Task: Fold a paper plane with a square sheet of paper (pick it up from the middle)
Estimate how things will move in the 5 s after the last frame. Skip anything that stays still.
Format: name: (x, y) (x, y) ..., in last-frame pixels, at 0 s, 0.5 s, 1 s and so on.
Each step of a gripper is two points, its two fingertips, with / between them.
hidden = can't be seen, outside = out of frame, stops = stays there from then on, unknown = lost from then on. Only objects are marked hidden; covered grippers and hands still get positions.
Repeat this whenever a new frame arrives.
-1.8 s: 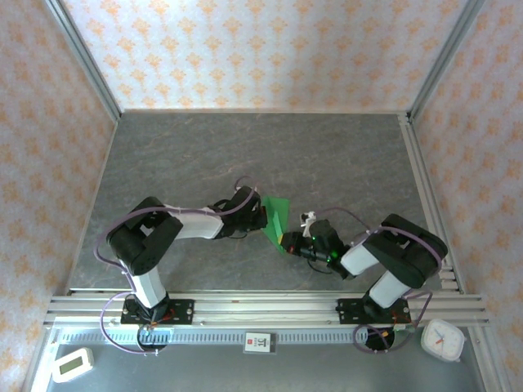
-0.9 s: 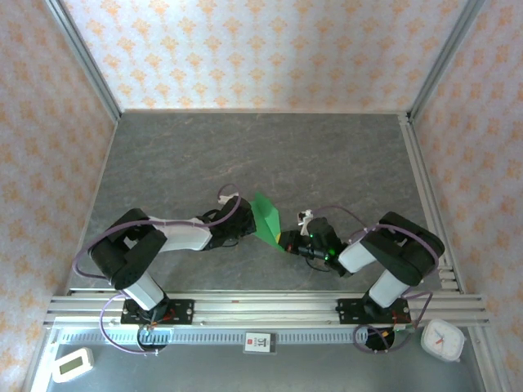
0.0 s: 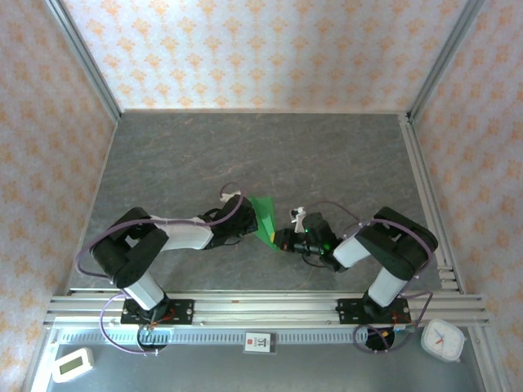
robot's left gripper: (254, 220)/(254, 220) (262, 216)/(262, 216) (271, 217)/(272, 217) (273, 217)/(273, 217) (268, 215)/(269, 215) (270, 212)/(271, 212) (273, 211)/(273, 211) (272, 211)/(272, 211) (270, 210)/(271, 210) stops
robot's right gripper: (272, 238)/(272, 238) (273, 237)/(273, 237) (273, 237)/(273, 237) (273, 237)/(273, 237) (272, 237)/(272, 237) (272, 237)/(272, 237) (271, 237)/(272, 237) (276, 232)/(278, 232) (270, 225)/(270, 225) (271, 234)/(271, 234) (271, 234)/(271, 234)

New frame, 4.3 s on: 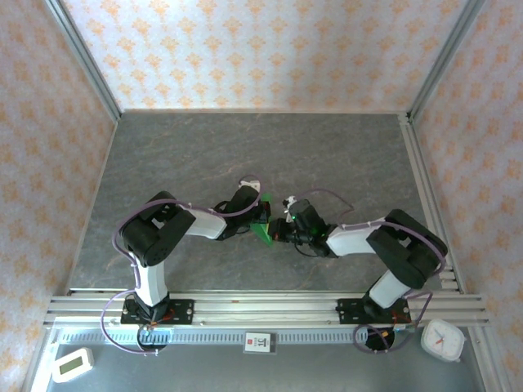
green folded paper: (259, 216) (258, 216) (257, 216) (256, 216) (255, 217) (253, 217) (251, 218) stops
robot's left gripper: (269, 208)/(269, 208) (268, 209)/(269, 209) (265, 209)/(265, 209) (264, 209)/(265, 209) (263, 209)/(264, 209) (261, 208)/(261, 208) (255, 205)/(256, 205) (252, 205)/(253, 205) stops
robot's right gripper: (268, 228)/(268, 228) (271, 234)/(271, 234) (271, 234)/(271, 234) (267, 227)/(270, 228) (265, 232)/(265, 232) (265, 233)/(265, 233) (265, 233)/(265, 233) (263, 232)/(266, 232) (257, 215)/(258, 215) (253, 229)/(253, 229) (258, 231)/(258, 231)

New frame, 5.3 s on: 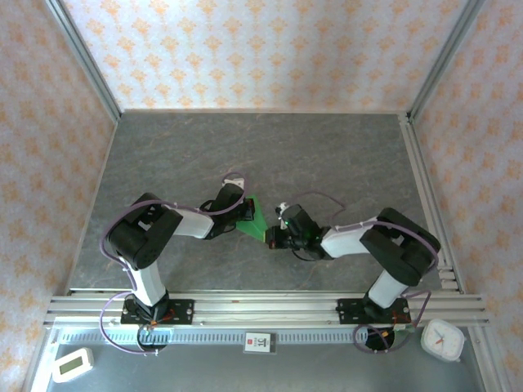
robot's left gripper: (251, 205)/(252, 205) (251, 204)/(251, 204) (251, 204)/(251, 204) (251, 204)/(251, 204) (251, 204)/(251, 204) (248, 203)/(249, 203) (248, 203)/(249, 203) (258, 206)/(258, 206) (255, 211)/(256, 210) (246, 204)/(246, 204) (235, 196)/(236, 196)
robot's right gripper: (266, 237)/(266, 237) (279, 247)/(279, 247) (257, 225)/(257, 225) (264, 236)/(264, 236) (278, 245)/(278, 245) (253, 220)/(253, 220) (259, 225)/(259, 225) stops

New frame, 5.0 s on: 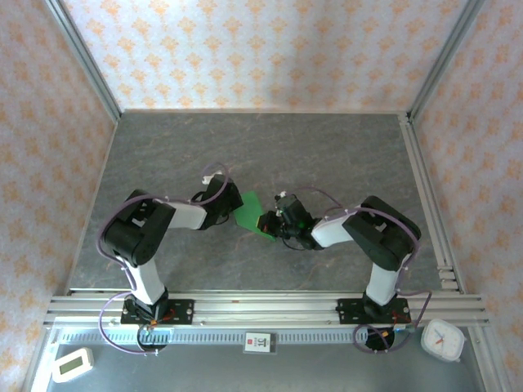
green folded paper: (249, 214) (249, 214) (251, 214) (253, 213) (251, 212) (250, 212) (250, 212) (249, 212) (248, 211) (279, 156) (317, 167)
robot's left gripper: (235, 196)/(236, 196) (216, 187)/(216, 187) (255, 202)/(255, 202) (254, 203)/(254, 203) (252, 202)/(253, 202) (253, 202)/(253, 201) (253, 201)/(253, 201) (253, 201)/(253, 201) (251, 200)/(252, 200) (221, 167)/(237, 158) (198, 176)/(218, 162)
robot's right gripper: (260, 225)/(260, 225) (260, 225)/(260, 225) (260, 225)/(260, 225) (274, 236)/(274, 236) (283, 241)/(287, 242) (268, 233)/(275, 236) (262, 233)/(268, 235) (256, 232)/(262, 234) (258, 227)/(258, 227) (283, 183)/(283, 183) (319, 193)/(319, 193)

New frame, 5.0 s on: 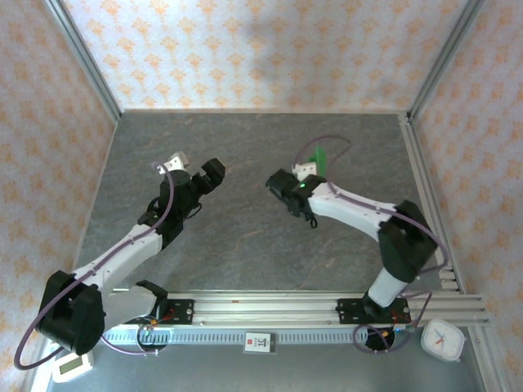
green folded paper: (317, 167) (307, 190) (302, 205) (303, 205) (301, 208) (289, 212) (276, 215) (274, 216) (274, 216) (271, 216) (269, 216)
robot's left gripper: (198, 176)/(218, 162) (199, 175)/(220, 160) (207, 176)/(229, 164) (288, 204)/(311, 202) (310, 217)/(334, 217) (294, 218)/(317, 220) (264, 228)/(284, 233) (271, 220)/(288, 222) (269, 224)/(287, 226) (262, 226)/(280, 227) (261, 225)/(278, 226)
robot's right gripper: (319, 194)/(319, 194) (298, 230)/(304, 224) (282, 213)/(300, 208) (338, 198)/(352, 206) (336, 202)/(347, 212) (331, 207)/(340, 216) (308, 221)/(317, 228) (296, 220)/(304, 227) (291, 225)/(299, 232) (284, 225)/(292, 232) (276, 225)/(283, 230)

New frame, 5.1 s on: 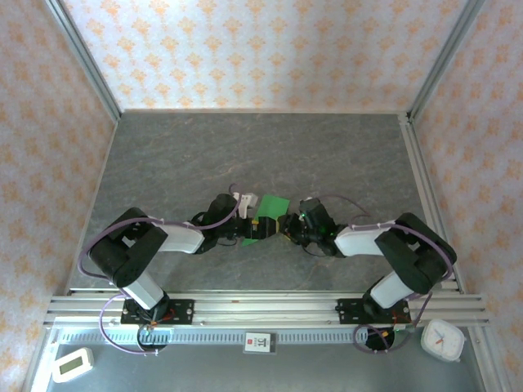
green folded paper: (268, 216) (267, 215) (267, 214) (266, 213) (266, 213) (266, 213) (266, 214) (272, 214) (277, 215) (282, 215) (282, 216)
robot's left gripper: (261, 225)/(278, 226) (258, 224)/(276, 225) (240, 216)/(263, 223) (245, 228)/(264, 240) (251, 229)/(267, 241) (255, 231)/(264, 238) (253, 230)/(264, 238) (260, 235)/(260, 236) (264, 234)/(265, 234) (268, 239)/(268, 239) (268, 238)/(269, 238)
robot's right gripper: (276, 225)/(282, 230) (274, 226)/(275, 226) (274, 224)/(274, 224) (274, 224)/(274, 224) (274, 224)/(274, 224) (274, 224)/(274, 224) (275, 225)/(275, 225) (275, 225)/(275, 225) (277, 217)/(283, 221) (282, 196)/(288, 199) (278, 204)/(278, 205)

